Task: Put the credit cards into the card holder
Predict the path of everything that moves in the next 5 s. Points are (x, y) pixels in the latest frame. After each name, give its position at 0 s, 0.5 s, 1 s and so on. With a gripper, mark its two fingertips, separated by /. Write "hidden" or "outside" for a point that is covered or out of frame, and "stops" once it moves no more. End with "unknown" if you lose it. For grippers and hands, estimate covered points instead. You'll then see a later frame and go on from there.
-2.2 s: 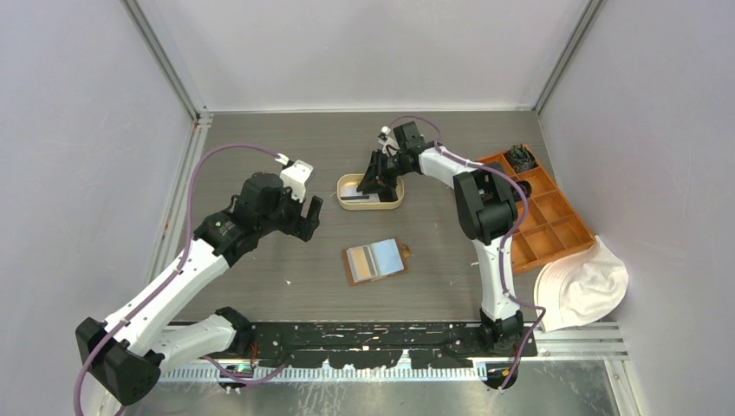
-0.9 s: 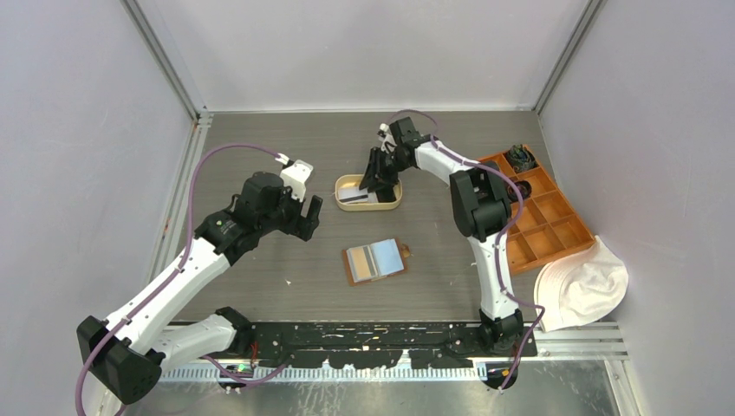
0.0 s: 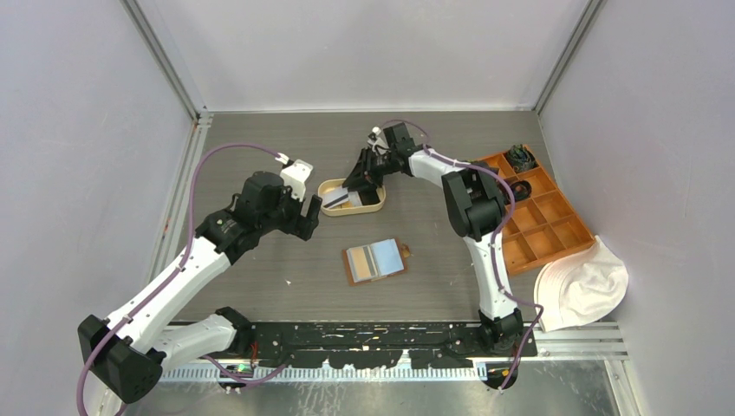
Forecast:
beige oval tray: (351, 197) (346, 199) (341, 201) stops
robot's left gripper: (290, 207)/(317, 221) (290, 207)/(317, 221) (289, 207)/(317, 221) (289, 207)/(317, 221) (289, 207)/(317, 221) (288, 207)/(316, 221) (298, 212)/(318, 213) (303, 212)/(320, 210) (308, 208)/(316, 207) stops
robot's right gripper: (343, 187)/(347, 190) (336, 192)/(339, 194) (333, 197)/(339, 200) (331, 202)/(340, 202) (330, 203)/(333, 204) (332, 201)/(336, 201) (338, 198)/(346, 197) (334, 201)/(342, 200) (329, 200)/(338, 200) (330, 196)/(335, 198) (321, 187)/(325, 190)

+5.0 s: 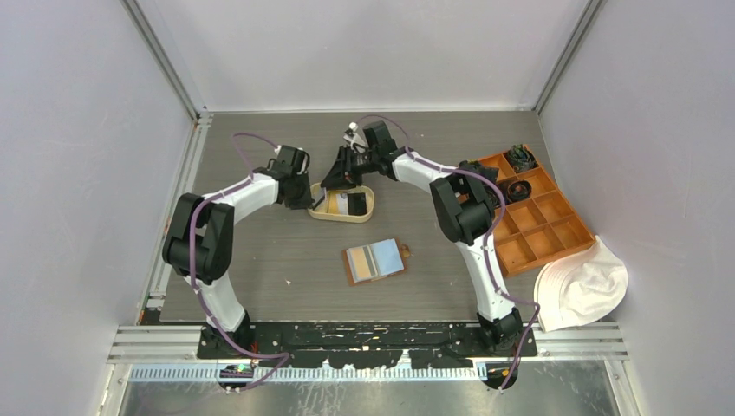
orange credit card: (335, 203) (341, 208) (345, 209) (346, 209) (346, 209) (350, 208) (355, 207) (360, 204) (368, 197) stops
white card with black stripe: (320, 199) (326, 201) (333, 203) (338, 206) stops
robot's left gripper: (309, 207)/(312, 206) (314, 208)/(318, 208) (319, 209)/(322, 208) (320, 204)/(325, 203) (311, 199)/(319, 197) (304, 218)/(313, 216) (303, 225)/(312, 223) (306, 226)/(314, 224) (321, 225)/(328, 221) (336, 219)/(343, 221) (359, 240)/(368, 253)
robot's right gripper: (321, 187)/(324, 190) (323, 192)/(328, 195) (328, 198)/(335, 201) (335, 206)/(337, 207) (343, 202)/(344, 203) (345, 201)/(349, 203) (355, 198)/(359, 200) (363, 199)/(363, 200) (375, 193)/(375, 193) stops

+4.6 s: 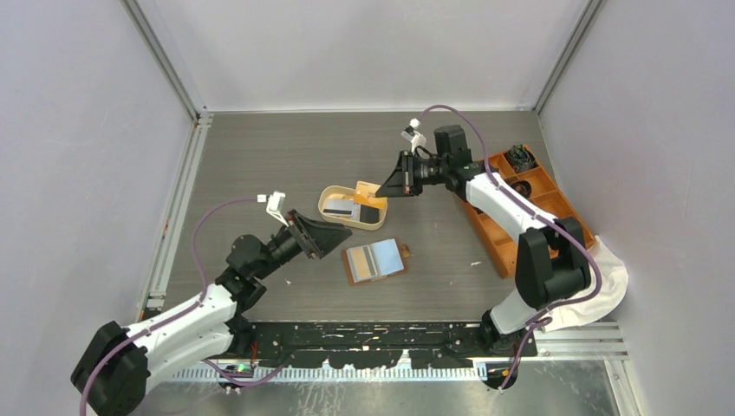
orange credit card: (371, 195) (366, 194) (361, 193) (356, 195) (351, 202) (344, 207) (342, 239) (352, 262) (361, 271) (365, 274) (372, 265)
robot's left gripper: (343, 225)/(350, 229) (360, 239)/(368, 254) (353, 226)/(361, 241) (352, 208)/(358, 215) (355, 206)/(357, 208) (346, 209)/(346, 210) (342, 248)/(343, 249) (354, 271)/(355, 272) (361, 274)/(361, 275) (366, 276)/(366, 277) (349, 254)/(361, 273)
robot's right gripper: (377, 194)/(377, 194) (376, 193)/(376, 193) (370, 191)/(371, 191) (364, 198)/(364, 198) (361, 203)/(361, 203) (362, 212)/(363, 207) (394, 266)/(386, 238) (400, 275)/(389, 245) (384, 277)/(378, 258) (374, 267)/(374, 265) (373, 259)/(373, 259)

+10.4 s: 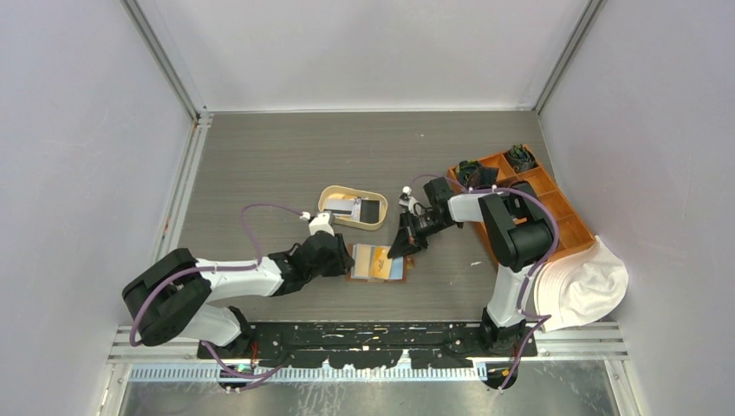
robot's left gripper: (343, 262)/(353, 261) (346, 261)/(355, 260) (345, 262)/(357, 261) (354, 262)/(366, 265) (392, 269)/(398, 271) (390, 266)/(398, 269) (383, 264)/(394, 268) (377, 263)/(388, 266) (359, 259)/(376, 265) (334, 259)/(357, 263) (337, 259)/(356, 259)

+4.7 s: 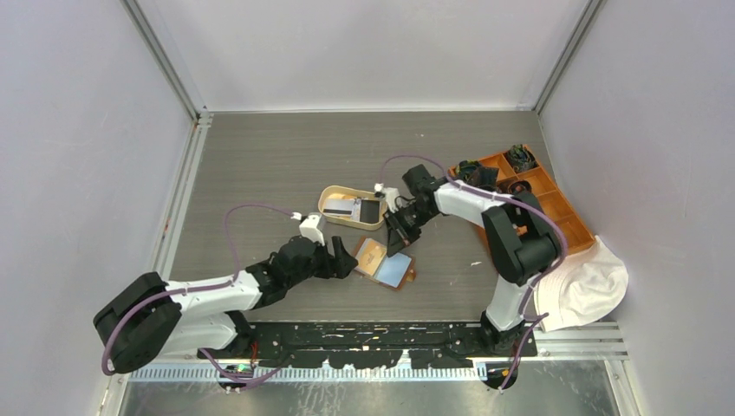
orange credit card: (371, 257) (370, 257) (373, 257) (376, 261) (380, 265) (378, 265) (378, 263) (385, 262) (382, 265) (374, 268) (397, 273)
robot's left gripper: (335, 258)/(356, 260) (344, 254)/(361, 252) (358, 252)/(367, 249) (361, 258)/(368, 254) (371, 263)/(379, 260) (368, 263)/(379, 261) (363, 259)/(371, 258) (372, 256)/(375, 256) (367, 258)/(368, 258) (355, 261)/(356, 261) (377, 260)/(378, 260)
robot's right gripper: (388, 255)/(388, 255) (387, 261)/(387, 261) (388, 261)/(388, 261) (390, 263)/(390, 263) (386, 266)/(387, 265) (383, 264)/(384, 263) (391, 256)/(393, 255) (396, 262)/(398, 261) (394, 262)/(395, 261) (386, 264)/(388, 263) (400, 235)/(403, 233)

